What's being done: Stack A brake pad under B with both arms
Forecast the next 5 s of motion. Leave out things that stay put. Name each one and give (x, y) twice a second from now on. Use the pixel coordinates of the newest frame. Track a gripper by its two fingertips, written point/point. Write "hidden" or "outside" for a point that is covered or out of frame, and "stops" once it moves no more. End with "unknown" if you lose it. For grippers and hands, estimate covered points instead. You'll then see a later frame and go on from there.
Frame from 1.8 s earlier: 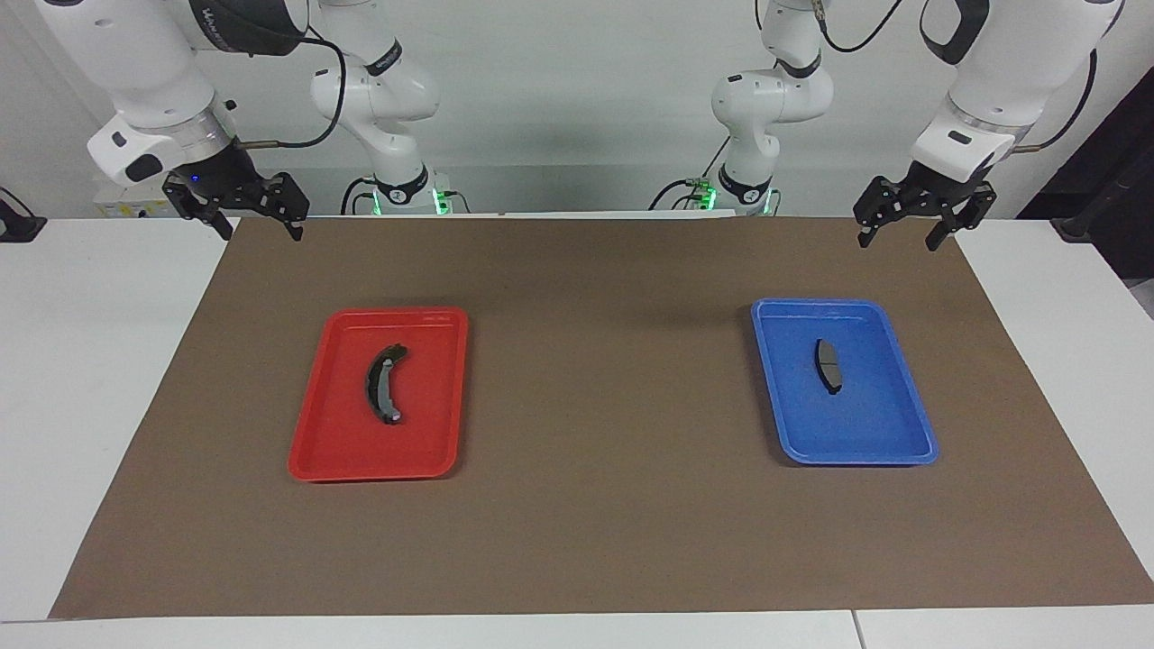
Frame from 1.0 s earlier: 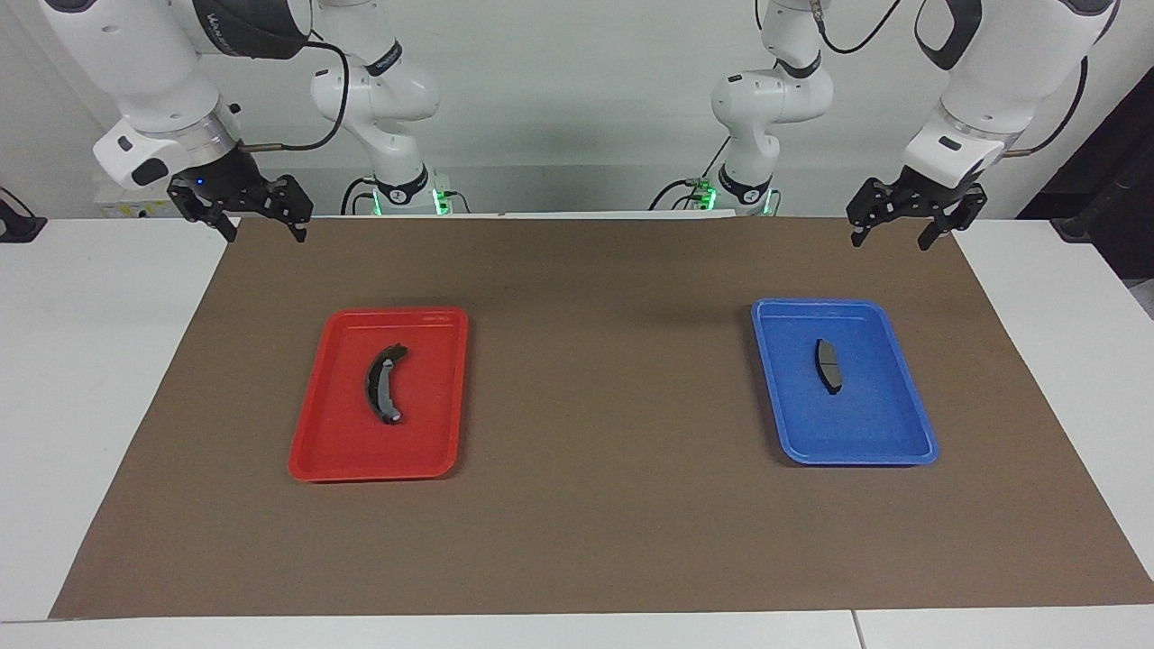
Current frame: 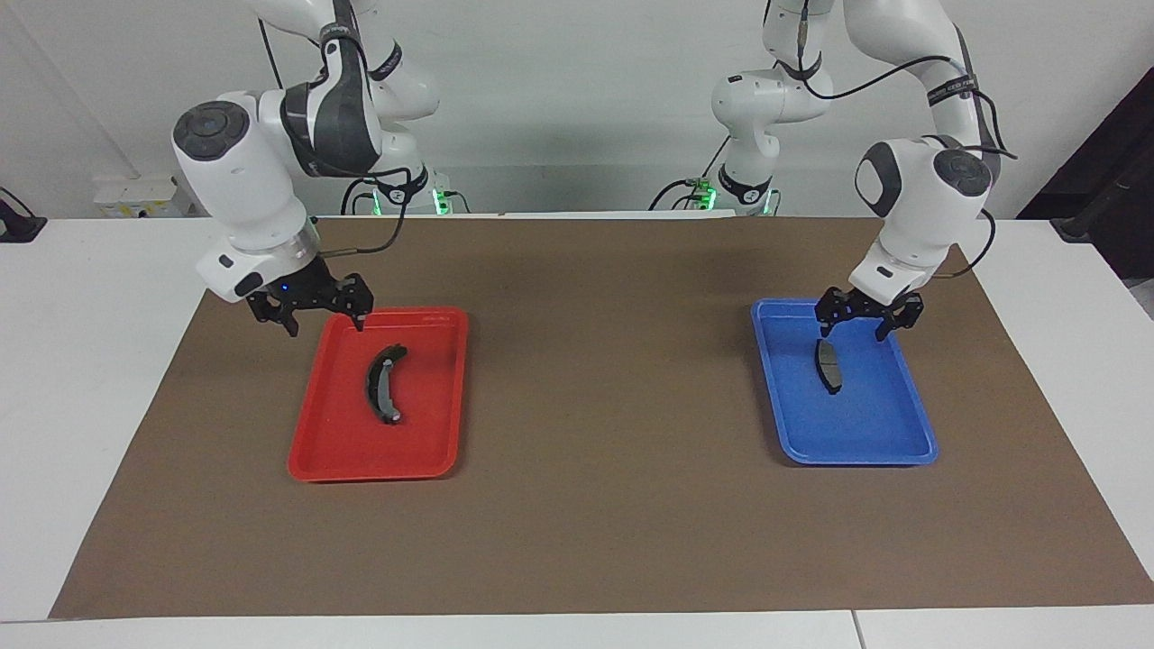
long curved dark brake shoe: (384, 384) (384, 384) (384, 384) (384, 384) (384, 384) (383, 384) (376, 382) (365, 380) stops
small dark grey brake pad: (828, 366) (828, 366) (828, 366) (834, 366) (855, 359) (764, 337) (644, 328) (581, 341) (572, 361) (574, 371) (575, 376)
robot's left gripper: (826, 336)/(877, 339) (806, 359)/(853, 362) (806, 363)/(842, 366) (819, 363)/(839, 364) (852, 352)/(874, 353) (743, 334)/(767, 333) (631, 317)/(654, 316) (562, 342)/(583, 340) (559, 363)/(579, 361) (560, 373)/(580, 371) (561, 376)/(582, 375)
robot's right gripper: (297, 331)/(358, 327) (340, 369)/(392, 363) (350, 375)/(397, 370) (360, 386)/(399, 381) (364, 386)/(392, 383) (366, 387)/(389, 384) (356, 382)/(380, 379) (347, 376)/(372, 373) stops

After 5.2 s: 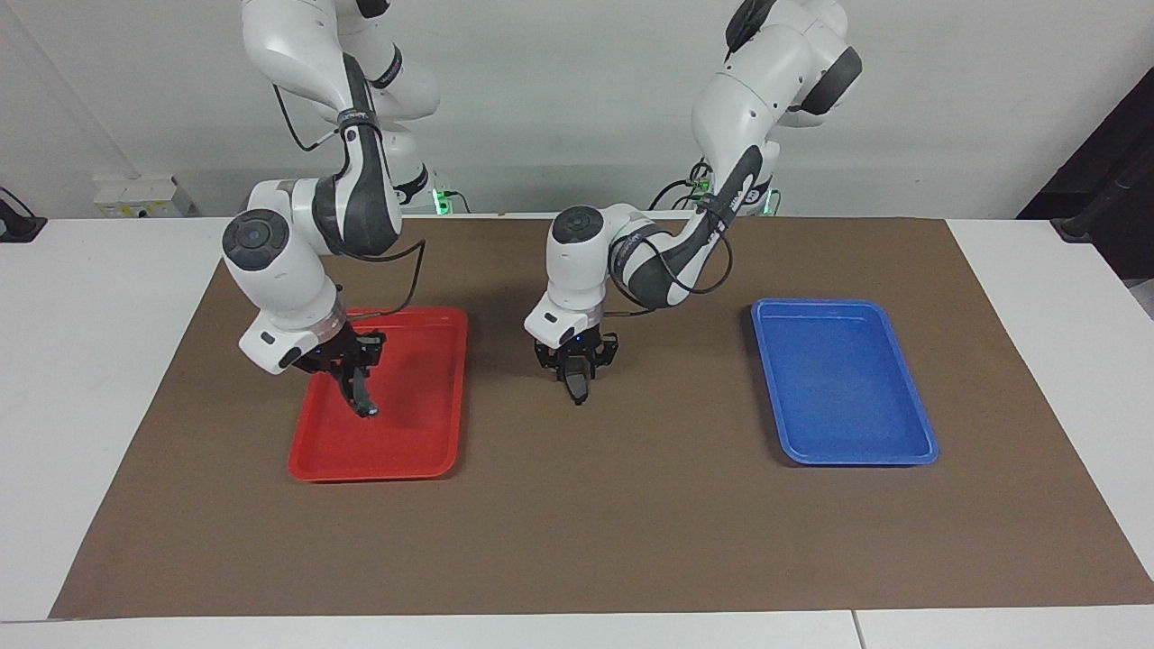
long curved dark brake shoe: (357, 379) (362, 377) (431, 367) (510, 359) (534, 367) (559, 374) (572, 378) stops
robot's left gripper: (559, 380)/(590, 378) (581, 379)/(632, 369) (681, 332)/(739, 323) (835, 287)/(896, 282) (882, 256)/(945, 254) stops
robot's right gripper: (339, 376)/(364, 373) (343, 375)/(368, 372) (399, 370)/(423, 365) (513, 357)/(536, 352) (547, 382)/(569, 378) stops

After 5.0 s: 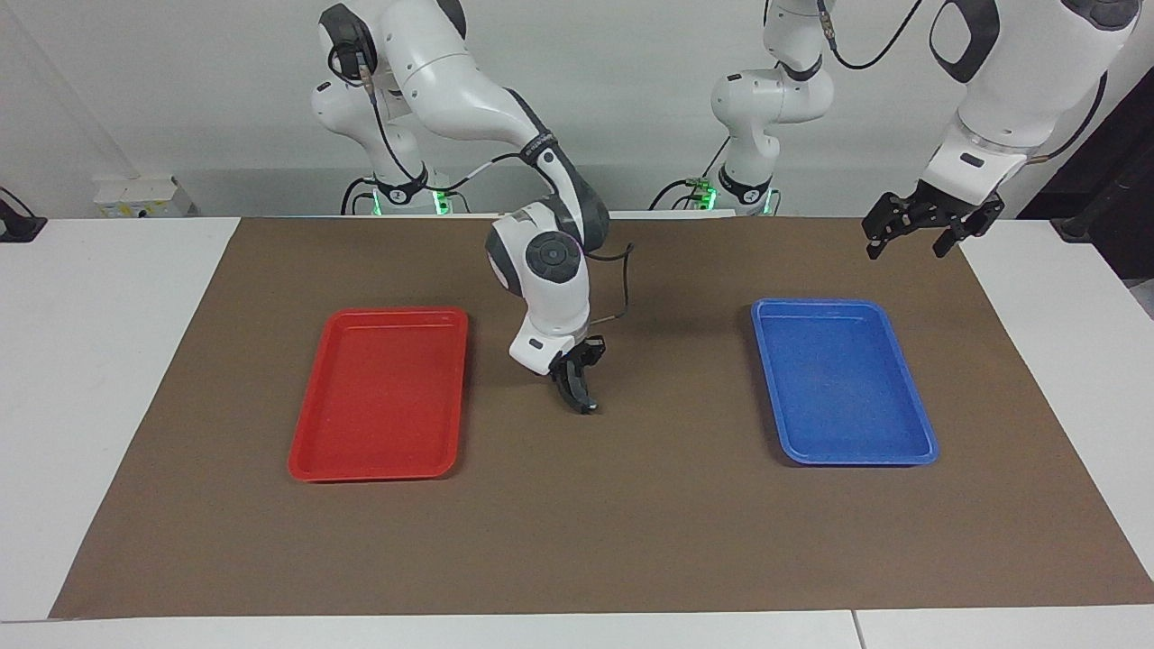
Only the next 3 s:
robot's right gripper: (554, 379)/(575, 375) (544, 380)/(591, 371) (484, 357)/(541, 352) (340, 302)/(401, 304) (262, 267)/(327, 267) (237, 253)/(303, 255) (222, 249)/(289, 250)

